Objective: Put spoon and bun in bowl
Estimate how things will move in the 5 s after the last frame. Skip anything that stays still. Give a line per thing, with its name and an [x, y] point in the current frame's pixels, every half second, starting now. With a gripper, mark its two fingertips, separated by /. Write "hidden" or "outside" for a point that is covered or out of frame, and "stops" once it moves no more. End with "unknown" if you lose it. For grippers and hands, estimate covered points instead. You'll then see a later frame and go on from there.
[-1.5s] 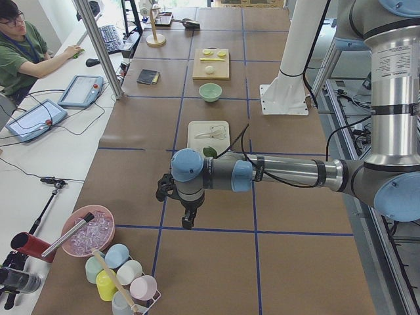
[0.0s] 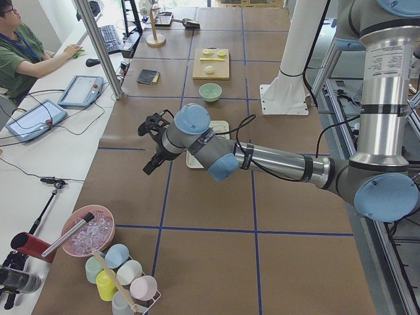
white spoon: hidden hidden hidden [210, 135] [210, 135] [210, 135] [210, 134] [210, 126] [202, 99] [203, 98] [205, 96]
left gripper: [146, 174]/[149, 169] [160, 161]/[163, 157] [174, 149]/[177, 145] [188, 136]/[191, 133] [196, 138]/[199, 135] [202, 139]/[204, 135] [202, 136]/[203, 134] [201, 128]/[202, 126] [196, 103]/[197, 101] [196, 100]/[198, 97] [197, 96]/[198, 93]

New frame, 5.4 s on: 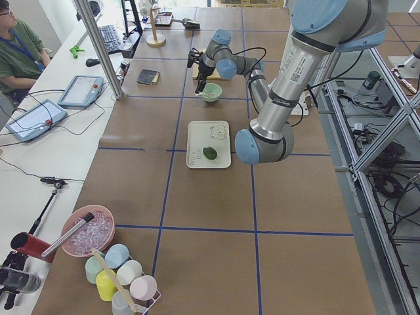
white round bun: hidden [209, 69] [209, 69] [209, 69] [209, 69] [209, 69] [209, 69] [210, 73] [210, 79] [211, 85] [211, 89]
left gripper: [197, 94]/[199, 91] [157, 122]/[156, 117] [161, 165]/[161, 160] [170, 210]/[172, 204] [177, 248]/[180, 241] [177, 247]/[180, 241] [176, 246]/[179, 240] stops
right gripper: outside outside outside outside [208, 48]/[208, 45] [209, 58]/[210, 55] [211, 68]/[212, 65] [212, 75]/[213, 72] [213, 81]/[214, 78] [209, 80]/[210, 77] [201, 72]/[202, 68]

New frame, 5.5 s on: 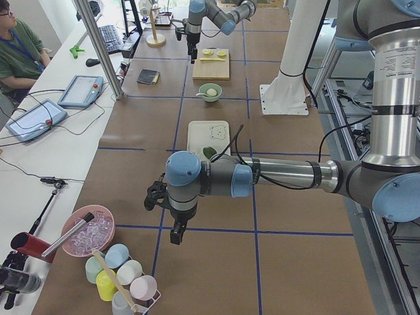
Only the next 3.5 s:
right gripper: [192, 64]/[193, 60] [193, 35]/[193, 32] [193, 8]/[194, 5] outside outside outside outside outside

